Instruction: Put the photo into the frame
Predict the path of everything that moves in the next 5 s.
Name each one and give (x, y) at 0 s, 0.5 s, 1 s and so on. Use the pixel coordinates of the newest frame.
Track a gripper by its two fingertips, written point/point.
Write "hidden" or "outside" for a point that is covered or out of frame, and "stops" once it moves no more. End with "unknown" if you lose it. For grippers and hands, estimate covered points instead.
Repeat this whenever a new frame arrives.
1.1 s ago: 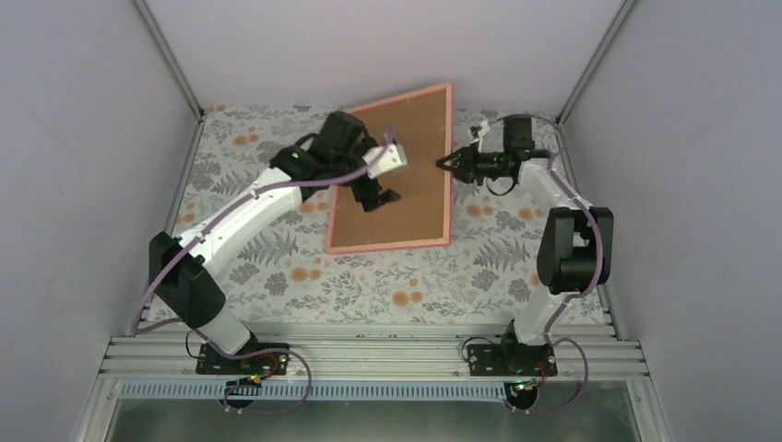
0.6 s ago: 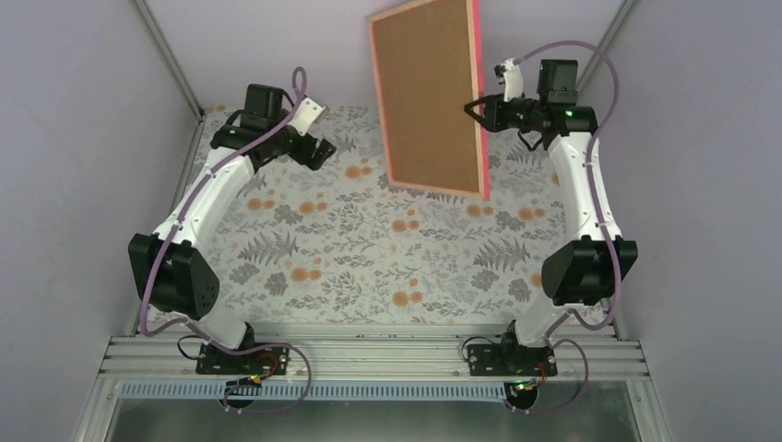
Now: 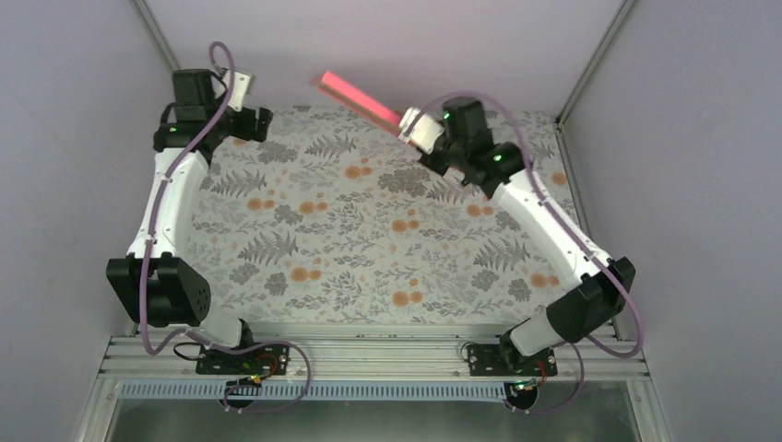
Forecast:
pink picture frame with sunset photo: (364, 106) (375, 177) (374, 196) (373, 212) (373, 212) (373, 212) (372, 213) (372, 213) (372, 209) (373, 203) (373, 201)
robot's left gripper: (231, 102)/(271, 116) (197, 99)/(240, 105) (208, 112)/(248, 118) (220, 113)/(257, 122) (258, 163)/(288, 178) (288, 219)/(309, 248) (312, 243)/(322, 280) (316, 244)/(322, 281) (296, 216)/(310, 250) (283, 206)/(305, 235) (286, 194)/(308, 218)
robot's right gripper: (420, 139)/(425, 133) (388, 199)/(389, 192) (384, 256)/(384, 240) (371, 279)/(372, 240) (405, 216)/(421, 184) (431, 188)/(452, 171) (415, 151)/(436, 143) (412, 160)/(431, 153) (433, 194)/(448, 186) (433, 257)/(442, 247) (429, 226)/(443, 220)

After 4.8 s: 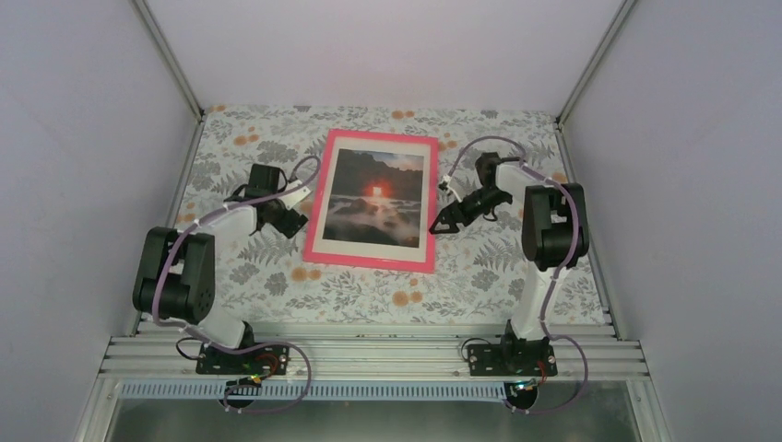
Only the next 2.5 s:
robot's left gripper: (278, 197)/(302, 222) (300, 211)/(316, 233) (302, 245)/(314, 266) (294, 201)/(315, 228) (231, 131)/(267, 147) unknown
robot's right gripper: (431, 233)/(443, 225) (421, 228)/(434, 222) (420, 234)/(433, 226) (425, 242)/(440, 234) (455, 183)/(476, 173) unknown

